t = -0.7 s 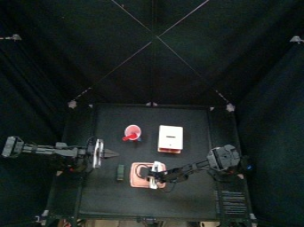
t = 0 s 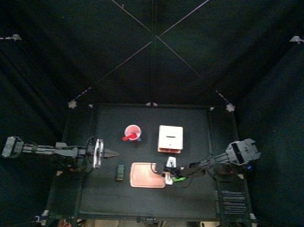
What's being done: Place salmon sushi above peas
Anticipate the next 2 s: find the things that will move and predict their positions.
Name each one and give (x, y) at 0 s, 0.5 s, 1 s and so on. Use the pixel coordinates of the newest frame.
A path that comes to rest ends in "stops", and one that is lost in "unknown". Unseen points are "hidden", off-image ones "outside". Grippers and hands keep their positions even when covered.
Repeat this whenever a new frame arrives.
robot's right gripper: (162, 170) (174, 168) (179, 167) stops

